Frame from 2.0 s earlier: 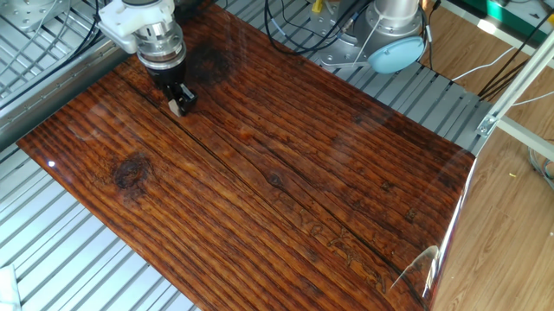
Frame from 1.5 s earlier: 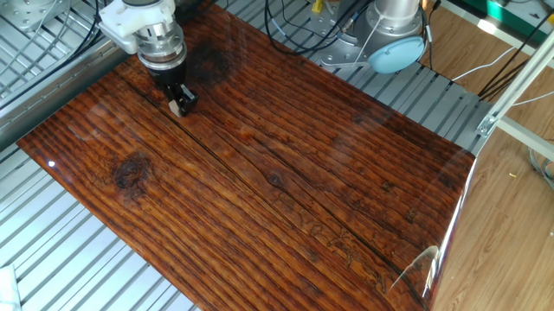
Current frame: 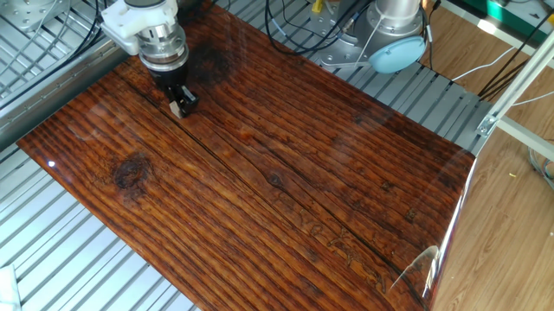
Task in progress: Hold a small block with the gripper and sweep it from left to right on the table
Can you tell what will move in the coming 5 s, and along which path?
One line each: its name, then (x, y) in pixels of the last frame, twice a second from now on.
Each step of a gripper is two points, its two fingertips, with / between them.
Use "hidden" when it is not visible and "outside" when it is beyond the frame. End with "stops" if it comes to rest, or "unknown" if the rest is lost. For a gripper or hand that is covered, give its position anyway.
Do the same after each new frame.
small wooden block: (178, 108) (179, 110) (180, 110) (181, 111) (182, 111) (182, 112) (183, 112) (184, 113) (186, 115) stops
black robot gripper: (184, 115)/(176, 105) (185, 116)/(177, 107) (186, 116)/(178, 108) (187, 117)/(179, 108) (188, 117)/(179, 109) (189, 118)/(180, 110) (189, 119)/(181, 110) (190, 120)/(182, 110) (192, 121)/(183, 112) stops

